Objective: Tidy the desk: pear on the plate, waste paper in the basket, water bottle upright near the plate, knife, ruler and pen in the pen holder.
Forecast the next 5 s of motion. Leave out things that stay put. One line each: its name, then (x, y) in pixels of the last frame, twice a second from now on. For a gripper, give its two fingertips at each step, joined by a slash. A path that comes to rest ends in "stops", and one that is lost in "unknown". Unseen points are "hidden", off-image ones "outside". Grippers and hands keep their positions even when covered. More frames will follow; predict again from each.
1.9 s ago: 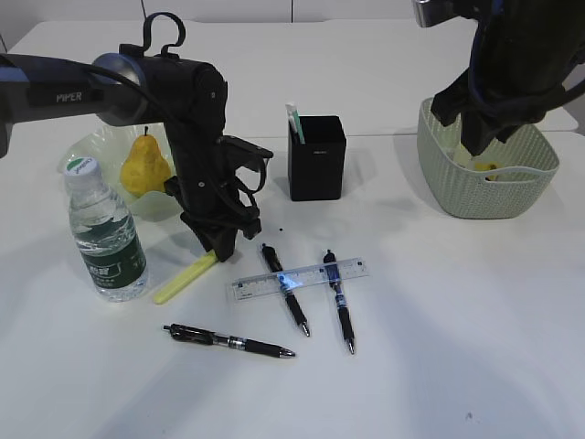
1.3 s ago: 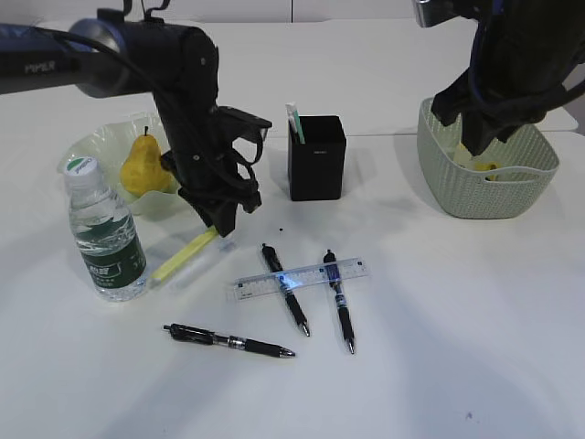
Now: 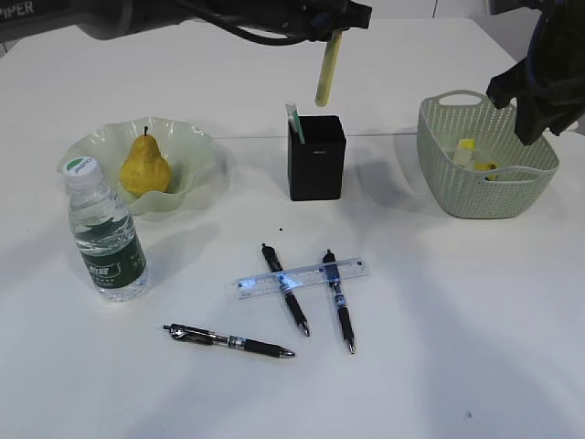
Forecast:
yellow utility knife: (330, 62) (332, 72) (332, 91) (331, 98) (331, 105) (331, 112) (332, 112) (335, 113) (331, 134) (328, 147) (328, 147)
robot's left gripper: (341, 14)/(349, 14) (343, 28)/(350, 29) (342, 52)/(349, 53) (341, 67)/(348, 68) (340, 68)/(349, 69) (341, 77)/(349, 78) (342, 74)/(351, 75) (344, 81)/(351, 83) (339, 84)/(355, 87) (338, 84)/(354, 88) (332, 66)/(349, 71)

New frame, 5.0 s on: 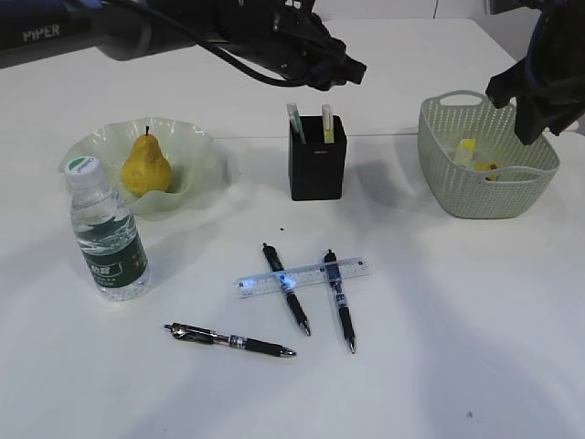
robot's left gripper: (332, 66)/(349, 71) (282, 49)/(300, 53) (153, 39)/(173, 41) outside/(8, 68) outside outside outside outside outside outside outside
robot's right gripper: (527, 135)/(553, 126) (528, 136)/(553, 127) (527, 136)/(554, 128) (502, 141)/(528, 137) (476, 146)/(501, 141) (392, 154)/(412, 140) (376, 192)/(385, 173) (336, 206)/(338, 185) (313, 265)/(310, 239) (315, 278)/(311, 253) (313, 289)/(310, 263)

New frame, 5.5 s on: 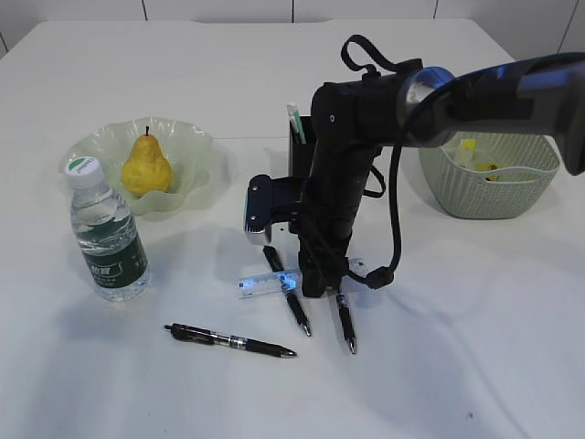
clear plastic ruler: (301, 278) (304, 276) (305, 269) (303, 255) (302, 232) (305, 166) (325, 75) (331, 38) (323, 55) (310, 81) (301, 103)
robot's right gripper: (312, 290)/(309, 264) (313, 291)/(310, 266) (313, 288)/(311, 268) (317, 289)/(315, 269) (304, 244)/(303, 224) (308, 181)/(313, 162) (316, 81)/(330, 66) (319, 46)/(338, 40) (313, 68)/(332, 66) (300, 88)/(318, 86) (292, 109)/(310, 107)

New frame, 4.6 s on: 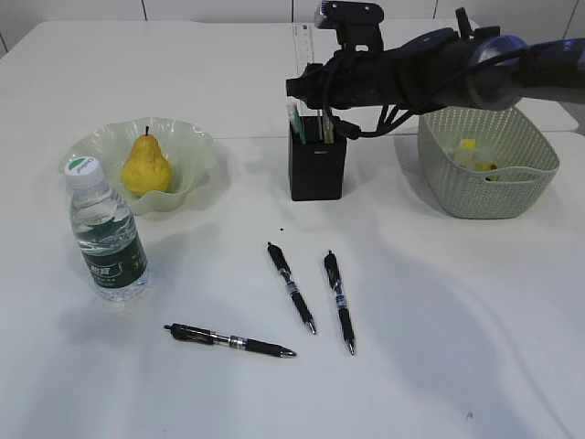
clear plastic ruler: (308, 84) (301, 104) (299, 108) (302, 134) stops
robot's right gripper: (298, 90)/(317, 89) (293, 109)/(310, 106) (290, 110)/(310, 107) (288, 111)/(308, 108) (275, 50)/(296, 46) (288, 37)/(310, 31) (345, 121)/(372, 120) (348, 212)/(378, 206) (329, 263)/(359, 258) (326, 280)/(356, 276) (322, 279)/(351, 277)

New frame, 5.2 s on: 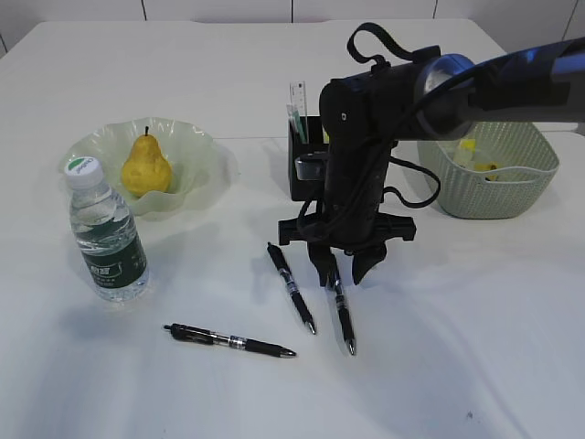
black gel pen: (340, 302) (340, 302) (340, 302) (340, 302) (340, 302) (340, 302) (341, 302) (344, 298) (344, 224) (337, 144) (328, 88)
robot's right gripper: (323, 279)/(353, 278) (325, 277)/(354, 275) (326, 279)/(355, 276) (324, 277)/(353, 273) (324, 285)/(352, 281) (324, 285)/(352, 282) (325, 284)/(348, 282) (333, 284)/(342, 283) (340, 213)/(348, 211) (323, 124)/(332, 122) (321, 53)/(329, 51)

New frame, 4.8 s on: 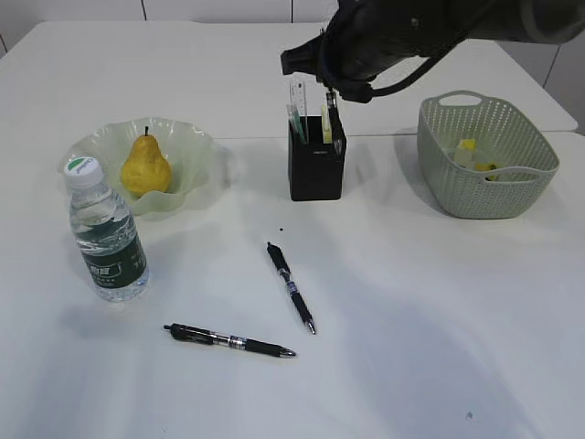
black gel pen: (330, 96) (323, 71) (307, 86) (315, 98) (314, 124) (313, 144) (313, 144) (313, 144) (313, 144) hidden hidden
robot's right gripper: (322, 74)/(330, 73) (315, 48)/(323, 46) (305, 64)/(312, 62) (313, 74)/(320, 73) (313, 95)/(322, 92) (309, 97)/(328, 93) (345, 45)/(368, 43) (352, 102)/(375, 93) (336, 174)/(361, 168) (303, 202)/(330, 193) (274, 218)/(299, 210)

